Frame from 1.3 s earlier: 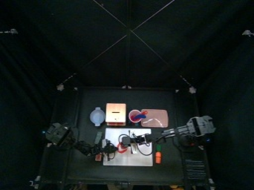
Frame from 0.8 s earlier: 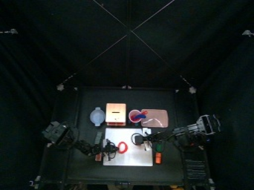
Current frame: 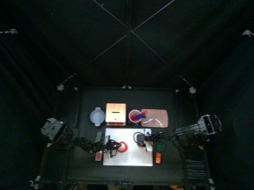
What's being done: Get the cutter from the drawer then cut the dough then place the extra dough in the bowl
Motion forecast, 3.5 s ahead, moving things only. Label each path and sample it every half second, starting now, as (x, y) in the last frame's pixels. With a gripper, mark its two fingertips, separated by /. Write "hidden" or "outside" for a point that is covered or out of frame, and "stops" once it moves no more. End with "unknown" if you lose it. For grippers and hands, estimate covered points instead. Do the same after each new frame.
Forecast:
red dough ring: (122, 147) (122, 147) (122, 147) (122, 147) (120, 132) (109, 117) (100, 114) (99, 116)
left gripper: (121, 144)/(121, 146) (122, 144)/(122, 145) (122, 143)/(122, 145) (123, 142)/(123, 144) (121, 130)/(121, 131) (109, 115)/(109, 117) (99, 113)/(100, 114) (98, 115)/(99, 116)
right gripper: (139, 141)/(139, 146) (137, 140)/(137, 145) (135, 139)/(135, 145) (133, 138)/(133, 145) (132, 138)/(133, 144) (132, 137)/(132, 143) stops

